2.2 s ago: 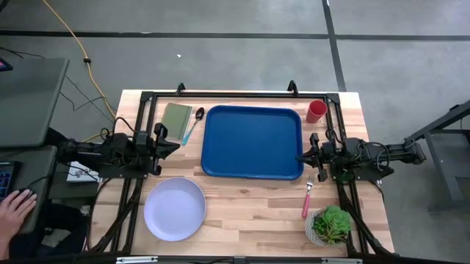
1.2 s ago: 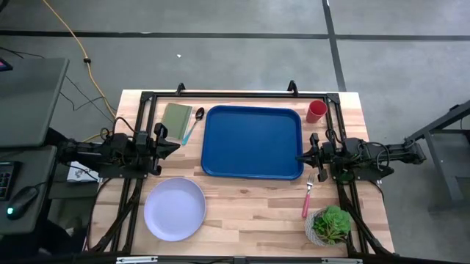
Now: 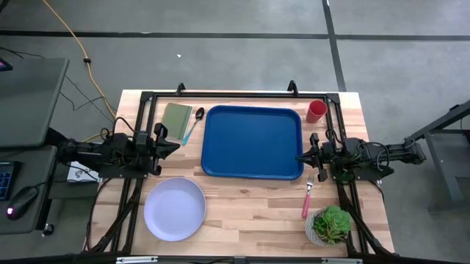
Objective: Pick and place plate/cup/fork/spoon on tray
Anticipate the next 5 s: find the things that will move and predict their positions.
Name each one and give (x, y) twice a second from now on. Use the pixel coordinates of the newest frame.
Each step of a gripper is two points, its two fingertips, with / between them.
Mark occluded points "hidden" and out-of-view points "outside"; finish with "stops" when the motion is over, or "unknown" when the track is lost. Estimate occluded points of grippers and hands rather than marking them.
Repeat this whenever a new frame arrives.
lavender plate: (175, 209) (175, 209) (175, 209) (175, 209) (175, 209) (175, 209) (175, 209) (175, 209) (175, 209) (187, 205) (210, 186)
robot's left gripper: (180, 146)/(180, 146) (180, 146)/(180, 146) (180, 146)/(180, 147) (180, 146)/(180, 146) (180, 146)/(180, 146) (192, 151)/(191, 157) (193, 178)/(189, 189) (193, 177)/(189, 187) (190, 180)/(187, 187) (190, 180)/(190, 180) (233, 132)/(233, 132)

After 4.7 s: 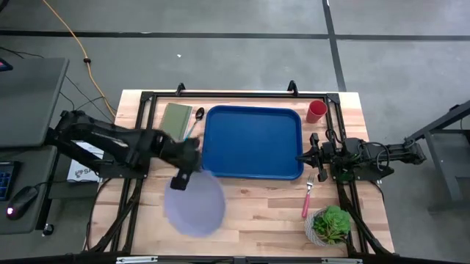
lavender plate: (195, 202) (220, 174) (245, 146) (250, 142) stops
robot's left gripper: (202, 169)/(202, 169) (242, 119)/(242, 119) (237, 119)/(237, 119) (237, 120)/(237, 120) (238, 118)/(239, 120) (238, 95)/(242, 100) (221, 107)/(222, 113) (213, 124)/(212, 132) (215, 135)/(213, 143) stops
robot's right gripper: (296, 158)/(296, 158) (296, 158)/(296, 158) (296, 158)/(296, 158) (296, 158)/(296, 158) (296, 158)/(296, 158) (296, 158)/(296, 158) (296, 158)/(296, 158) (296, 158)/(296, 158) (304, 143)/(304, 143) (303, 123)/(303, 123) (301, 110)/(305, 108)

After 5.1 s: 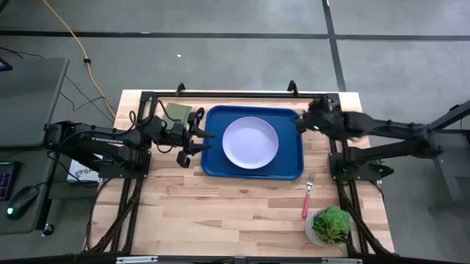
red cup: hidden hidden (315, 111) (314, 111) hidden (296, 104) hidden hidden hidden hidden (291, 120)
robot's right gripper: (304, 112)/(310, 109) (307, 114)/(316, 110) (306, 115)/(315, 111) (313, 116)/(314, 115) (304, 104)/(304, 104) (286, 123)/(286, 123) (287, 128)/(287, 128) (285, 127)/(285, 127) (284, 128)/(286, 126) (283, 120)/(288, 114) (285, 121)/(290, 114)

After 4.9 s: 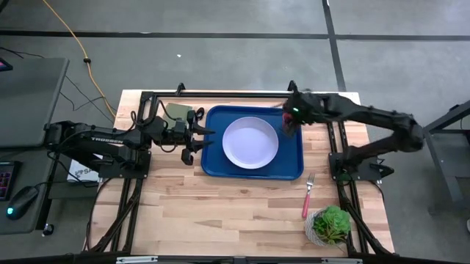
spoon with blue handle: (193, 125) (193, 125) (193, 125) (193, 125) (193, 125) (193, 125) (194, 125) (196, 125) (199, 125) (201, 126) (202, 129)
robot's left gripper: (215, 133)/(215, 141) (215, 133)/(215, 141) (216, 133)/(215, 141) (215, 125)/(217, 131) (192, 116)/(197, 119) (192, 121)/(197, 124) (193, 125)/(195, 126) (197, 119)/(197, 119) (203, 112)/(203, 112) (203, 137)/(203, 137) (203, 137)/(203, 137)
robot's right gripper: (285, 120)/(290, 113) (277, 125)/(280, 118) (275, 133)/(278, 125) stops

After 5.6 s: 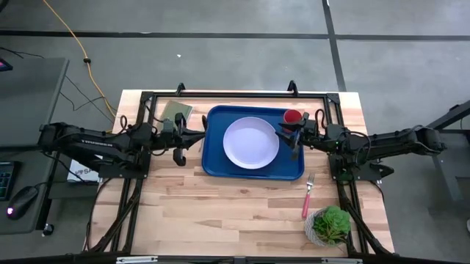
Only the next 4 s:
spoon with blue handle: (203, 132) (207, 123) (210, 128) (213, 132) (215, 134) stops
robot's left gripper: (205, 134)/(205, 134) (209, 125)/(209, 125) (216, 131)/(216, 131) (215, 132)/(215, 132) (214, 132)/(214, 132) (214, 132)/(214, 132) (214, 132)/(215, 133) (220, 134)/(222, 137) (202, 156)/(201, 162)

